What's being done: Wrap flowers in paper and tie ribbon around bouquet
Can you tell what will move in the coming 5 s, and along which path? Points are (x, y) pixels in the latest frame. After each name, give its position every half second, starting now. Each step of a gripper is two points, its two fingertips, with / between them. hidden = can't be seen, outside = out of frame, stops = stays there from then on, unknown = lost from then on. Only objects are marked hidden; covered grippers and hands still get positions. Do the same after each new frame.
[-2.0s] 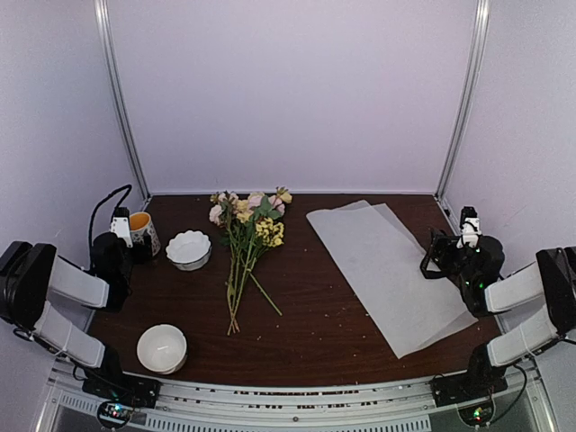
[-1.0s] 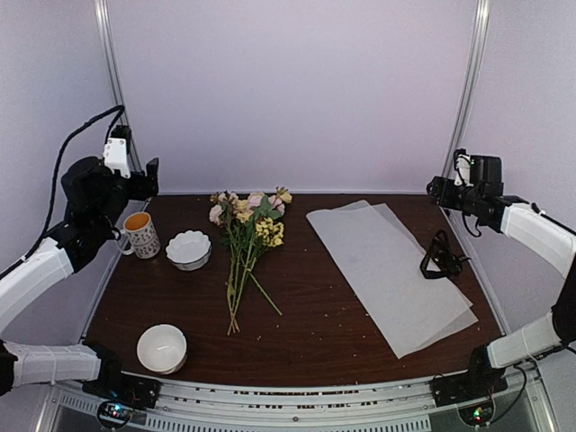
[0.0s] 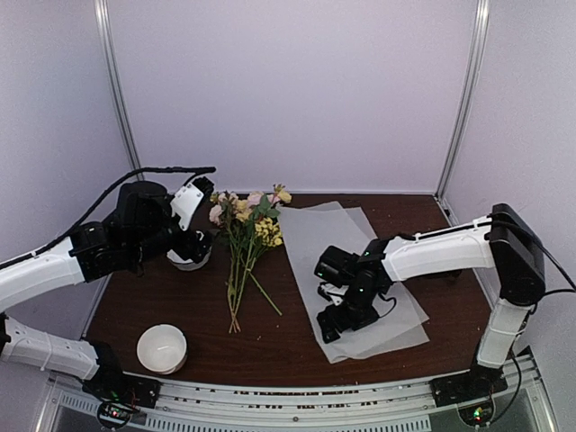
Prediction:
white wrapping paper: (347, 279) (345, 281) (343, 283) (339, 285) (334, 286) (329, 287) (327, 288) (326, 289) (323, 287) (320, 283) (320, 283)
robot's left gripper: (189, 207)/(219, 232) (193, 209)/(221, 235) (194, 213)/(222, 239) (198, 220)/(225, 246) (198, 219)/(225, 246) (195, 219)/(222, 246) (195, 220)/(222, 247) (215, 238)/(238, 268) (243, 305)/(254, 338) (248, 320)/(256, 351) (241, 307)/(252, 331)
robot's right gripper: (326, 341)/(353, 330) (362, 299)/(395, 296) (394, 321)/(426, 325) (374, 319)/(398, 327) (372, 327)/(396, 333) (377, 346)/(394, 354) (388, 353)/(412, 361) (369, 361)/(392, 370) (352, 352)/(372, 362) (347, 345)/(362, 356) (347, 338)/(362, 350)

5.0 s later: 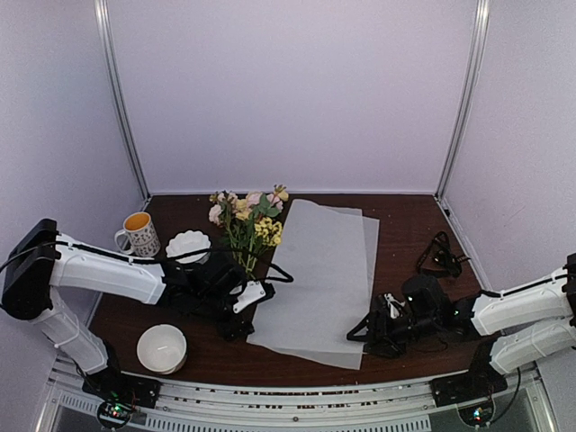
white wrapping paper: (320, 283) (320, 281) (320, 277) (321, 275) (322, 274) (318, 271) (307, 266) (285, 256) (275, 259) (278, 269) (287, 272)
robot's left gripper: (241, 307)/(252, 331) (247, 313)/(256, 336) (247, 314)/(255, 336) (250, 292)/(260, 323) (254, 304)/(255, 335) (268, 309)/(268, 309) (248, 253)/(248, 253) (205, 251)/(206, 251) (194, 264)/(194, 264) (194, 263)/(194, 263) (200, 266)/(200, 266)
robot's right gripper: (347, 338)/(362, 350) (341, 335)/(358, 350) (320, 332)/(338, 347) (307, 330)/(326, 345) (304, 329)/(323, 344) (312, 323)/(331, 338) (366, 262)/(387, 275) (382, 249)/(409, 260) (382, 255)/(412, 258) (390, 247)/(419, 249) (434, 246)/(463, 248)

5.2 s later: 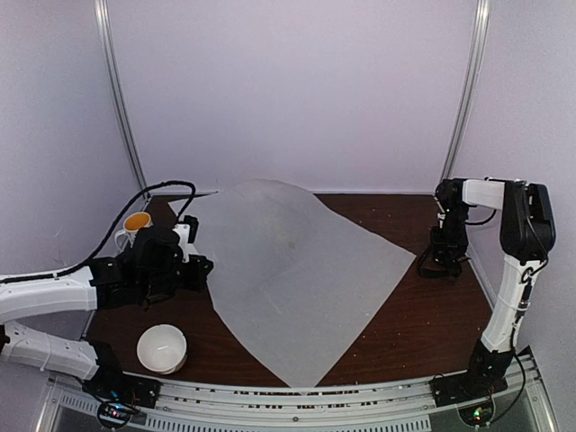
white wrapping paper: (291, 273) (316, 277) (353, 284) (373, 290) (371, 296) stops
black ribbon: (441, 258) (449, 262) (475, 266) (484, 282) (473, 313) (468, 326) stops
single pink rose stem: hidden (235, 256) (235, 256) (235, 256) (235, 256) (235, 256) (235, 256) (234, 255) (226, 235) (209, 184) (269, 148)
robot's left gripper: (210, 264)/(210, 264) (222, 265)/(223, 265) (286, 267)/(286, 267) (293, 279)/(293, 279) (271, 277)/(285, 281) (225, 259)/(247, 265) (215, 264)/(228, 267) (226, 274)/(238, 277) (228, 271)/(230, 271) (205, 208)/(206, 208) (266, 205)/(267, 206)
robot's right gripper: (435, 257)/(453, 258) (452, 268)/(452, 268) (513, 209)/(513, 209) (506, 257)/(509, 258) (497, 248)/(513, 254) (412, 290)/(428, 290) (392, 297)/(408, 295) (389, 297)/(404, 294) (402, 298)/(418, 295) (395, 272)/(410, 270) (302, 193)/(319, 191)

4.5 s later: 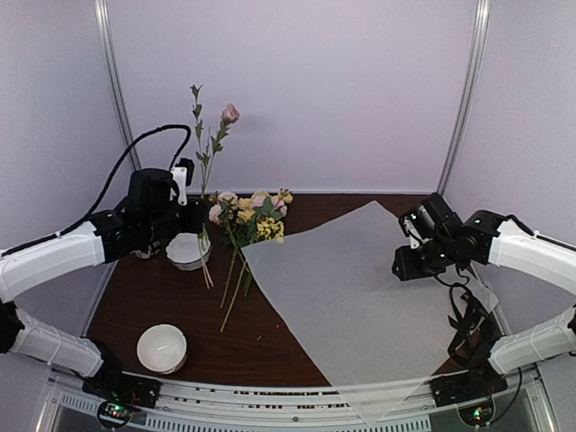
single pink rose stem: (208, 180) (273, 146) (317, 178) (352, 235) (367, 266) (367, 272) stops
yellow rose spray: (242, 236) (242, 236) (242, 236) (242, 236) (242, 236) (241, 235) (254, 197) (284, 138) (333, 138) (357, 210) (371, 252)
pink peony stem: (252, 248) (252, 248) (252, 248) (252, 248) (252, 248) (252, 248) (247, 249) (240, 250) stops
robot's left gripper: (205, 207)/(207, 207) (270, 206)/(271, 207) (292, 227)/(299, 239) (246, 239)/(270, 246) (218, 258)/(235, 260) (226, 272)/(233, 274) (207, 236)/(208, 236) (254, 218)/(255, 219) (289, 235)/(289, 236) (243, 217)/(268, 224) (216, 271)/(237, 275)
robot's right gripper: (393, 270)/(408, 268) (298, 191)/(315, 189) (294, 196)/(294, 196) (366, 271)/(366, 271) (365, 258)/(380, 259) (373, 260)/(390, 260) (371, 242)/(389, 242) (296, 195)/(311, 195) (288, 174)/(290, 174) (356, 226)/(357, 226) (373, 257)/(386, 257)

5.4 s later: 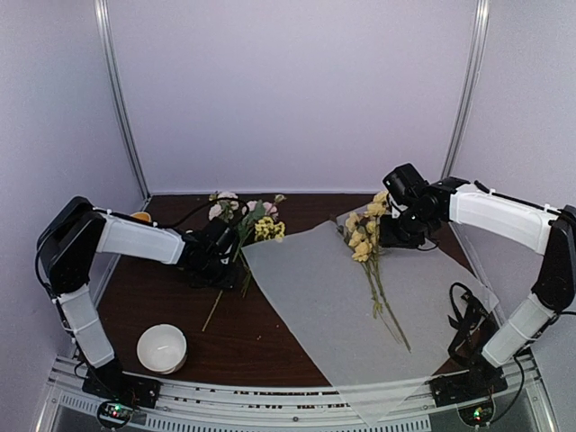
pink peony stem: (240, 250) (265, 198) (291, 146) (339, 151) (367, 218) (350, 269) (338, 275) stops
pale peach peony stem: (239, 248) (239, 248) (239, 248) (239, 248) (239, 248) (239, 248) (234, 246) (225, 197) (242, 153) (280, 144) (296, 144)
robot's left gripper: (227, 281)/(228, 281) (210, 213)/(212, 213) (271, 214)/(272, 214) (267, 209)/(286, 228) (214, 220)/(238, 220) (222, 242)/(244, 243) (233, 248)/(235, 248) (214, 201)/(216, 201) (275, 165)/(276, 165) (296, 160)/(296, 161) (296, 164)/(297, 165)
robot's right gripper: (381, 242)/(395, 243) (333, 223)/(350, 220) (261, 183)/(283, 176) (302, 174)/(303, 174) (377, 258)/(381, 257) (377, 263)/(396, 261) (381, 269)/(399, 266) (375, 252)/(394, 249) (307, 197)/(321, 193) (280, 207)/(290, 202) (316, 194)/(327, 183)

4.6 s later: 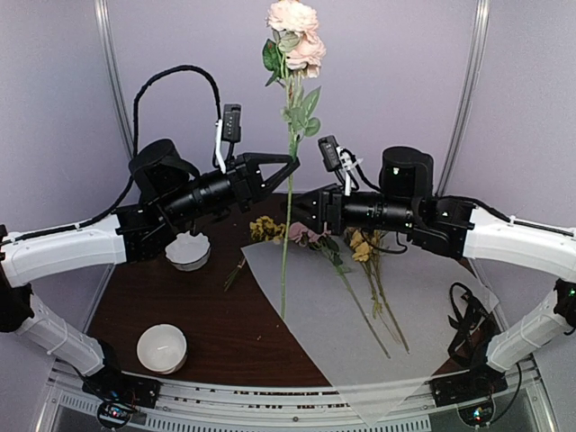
pale peach peony stem: (291, 141) (298, 145) (305, 148) (362, 211) (375, 257) (355, 268) stops
small yellow flower bunch: (254, 247) (254, 247) (254, 247) (254, 247) (254, 247) (254, 247) (223, 181) (312, 154) (357, 184) (389, 233) (383, 266)
robot's left gripper: (296, 160)/(296, 160) (297, 165)/(297, 165) (303, 173)/(304, 174) (242, 192)/(257, 196) (223, 261)/(238, 269) (234, 270)/(241, 273) (209, 220)/(211, 221) (294, 209)/(295, 210) (301, 214)/(312, 228) (232, 250)/(259, 249) (247, 266)/(273, 262)
robot's right gripper: (281, 207)/(292, 202) (303, 197)/(316, 185) (296, 213)/(296, 212) (379, 238)/(379, 238) (385, 275)/(392, 275) (388, 267)/(398, 267) (377, 252)/(388, 252) (306, 188)/(320, 189) (316, 178)/(317, 178) (390, 264)/(391, 264) (383, 285)/(384, 286)

